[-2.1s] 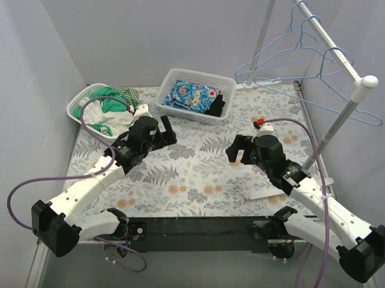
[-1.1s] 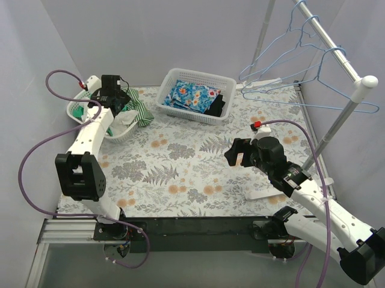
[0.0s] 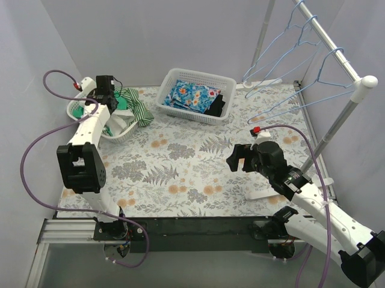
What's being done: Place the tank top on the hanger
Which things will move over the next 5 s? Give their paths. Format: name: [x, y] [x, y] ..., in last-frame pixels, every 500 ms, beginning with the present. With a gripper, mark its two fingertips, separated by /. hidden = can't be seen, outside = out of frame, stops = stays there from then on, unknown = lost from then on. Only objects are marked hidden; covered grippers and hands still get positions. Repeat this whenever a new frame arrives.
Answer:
white tank top: [108, 118] [106, 90] [147, 93] [190, 161] [188, 174] [188, 174] [188, 174] [188, 174] [188, 174] [182, 166] [173, 138]
robot's left gripper: [106, 110]/[107, 109] [87, 49]/[88, 48] [153, 54]/[154, 54] [182, 181]/[185, 181] [182, 152]/[190, 150] [169, 139]/[177, 137] [173, 130]/[180, 127] [173, 130]/[174, 130] [172, 129]/[173, 128] [155, 115]/[156, 114] [135, 58]/[136, 57]
robot's right gripper: [227, 159]/[246, 156] [224, 151]/[242, 149] [223, 149]/[241, 147] [222, 155]/[239, 154] [220, 158]/[232, 159] [222, 156]/[232, 157] [221, 154]/[230, 156] [221, 152]/[230, 154] [220, 151]/[222, 151] [211, 150]/[211, 150] [210, 95]/[210, 95]

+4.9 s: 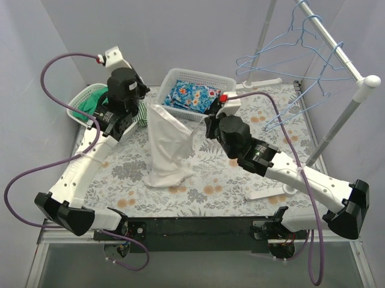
white tank top: [169, 146] [182, 117] [183, 135] [186, 142] stops
blue wire hanger: [309, 97] [320, 90] [313, 78] [309, 75] [309, 78] [307, 75] [311, 78] [310, 77] [307, 74] [311, 73] [317, 67]
robot's left gripper: [138, 79]/[139, 79] [140, 80]/[141, 79] [149, 144]/[150, 143] [148, 136]/[158, 133] [189, 94]/[201, 96] [250, 88]/[261, 99] [258, 80]/[269, 92] [260, 76]/[271, 89] [265, 68]/[276, 82] [271, 88]/[274, 92] [276, 93]/[277, 94]
robot's right gripper: [206, 117]/[206, 117] [209, 94]/[209, 94] [205, 144]/[205, 144] [206, 161]/[208, 160] [212, 179]/[223, 175] [215, 184]/[225, 180] [216, 185]/[226, 182] stops

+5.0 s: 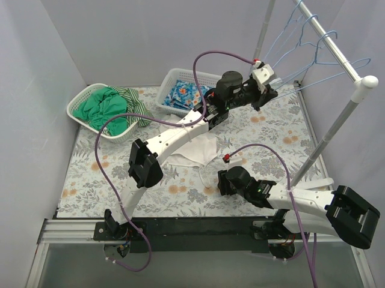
blue wire hanger: [317, 67] [314, 58] [291, 75] [226, 98] [187, 127] [178, 137] [182, 147] [189, 157] [201, 162] [213, 166] [218, 167]
robot's left gripper: [276, 93]/[277, 94] [269, 85]/[270, 86] [242, 102]/[243, 104] [187, 131]/[188, 133] [162, 153]/[163, 154] [150, 162]/[151, 163] [152, 170]/[153, 171] [157, 175]/[157, 176] [167, 178]/[167, 179] [183, 178]/[184, 179] [188, 178]/[189, 179]
robot's right gripper: [218, 185]/[228, 181] [220, 185]/[230, 181] [221, 183]/[232, 179] [221, 178]/[231, 176] [204, 177]/[211, 175] [211, 173]/[211, 173] [222, 160]/[222, 160] [224, 158]/[224, 158] [223, 155]/[223, 155] [228, 156]/[228, 156] [232, 160]/[243, 160]

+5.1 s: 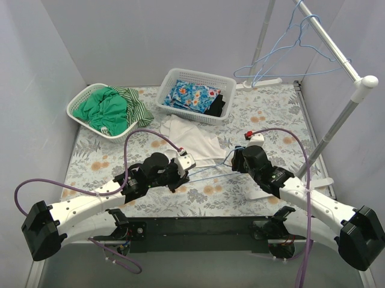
robot's left gripper: [188, 178]/[189, 179] [186, 177]/[187, 178] [185, 177]/[186, 178] [185, 178]/[186, 179] [185, 178]/[186, 179] [190, 177]/[191, 178] [190, 178]/[190, 179] [199, 177]/[199, 178] [203, 177]/[204, 177] [201, 174]/[203, 176] [183, 159]/[192, 161]
robot's right gripper: [232, 160]/[243, 160] [228, 157]/[242, 156] [226, 156]/[240, 154] [224, 155]/[239, 154] [227, 155]/[242, 155] [234, 151]/[250, 153] [236, 151]/[252, 153] [228, 146]/[240, 144] [223, 147]/[234, 144] [226, 143]/[226, 143] [223, 148]/[223, 148]

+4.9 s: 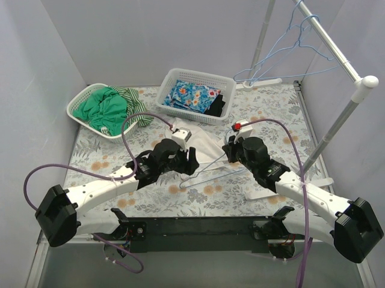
white tank top: [197, 145] [199, 147] [199, 147] [199, 147] [200, 147] [201, 146] [202, 145] [201, 142] [197, 134] [190, 122] [182, 127]
blue wire hanger: [221, 164] [222, 169] [222, 170] [223, 169] [224, 165] [223, 153] [221, 143] [211, 126] [203, 103] [197, 78] [180, 80]
robot's left gripper: [187, 160]/[198, 164] [180, 168]/[186, 170] [186, 174]/[192, 176] [192, 176]/[193, 176] [182, 162]/[183, 162] [176, 163]/[177, 163] [178, 159]/[179, 159] [178, 140]/[179, 140] [160, 115]/[166, 116] [139, 90]/[152, 93] [122, 59]/[134, 62]
robot's right gripper: [224, 146]/[224, 146] [224, 150]/[224, 150] [225, 151]/[225, 151] [226, 151]/[226, 151] [231, 147]/[231, 147] [230, 133]/[230, 133] [228, 127]/[228, 127] [207, 117]/[207, 117] [197, 76]/[197, 76] [189, 58]/[189, 58] [178, 52]/[178, 52]

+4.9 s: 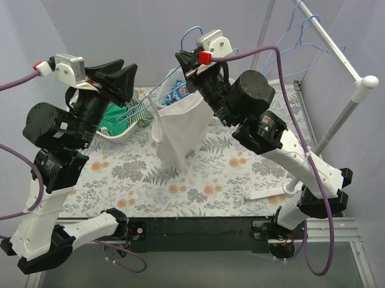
white tank top: [182, 125] [185, 142] [187, 155] [188, 154] [188, 154] [189, 154] [188, 154] [187, 154] [187, 154] [190, 149] [200, 139]
blue wire hanger: [180, 76] [175, 103] [172, 124] [177, 119] [178, 119] [179, 118] [179, 119] [176, 112] [177, 108] [185, 100] [202, 91]
robot's left gripper: [124, 60]/[136, 63] [132, 99]/[144, 105] [153, 128]/[162, 134] [159, 143]/[163, 145] [158, 152]/[161, 153] [159, 152]/[160, 153] [156, 154]/[158, 154] [156, 152]/[157, 153] [155, 150]/[157, 151] [157, 146]/[158, 147] [169, 137]/[171, 138]
robot's right gripper: [179, 51]/[179, 51] [169, 79]/[169, 79] [167, 101]/[167, 101] [172, 97]/[172, 97] [174, 97]/[174, 97] [174, 96]/[174, 96] [173, 98]/[173, 98] [170, 104]/[179, 96] [172, 117]/[187, 102] [182, 167]/[188, 156] [176, 201]/[178, 192]

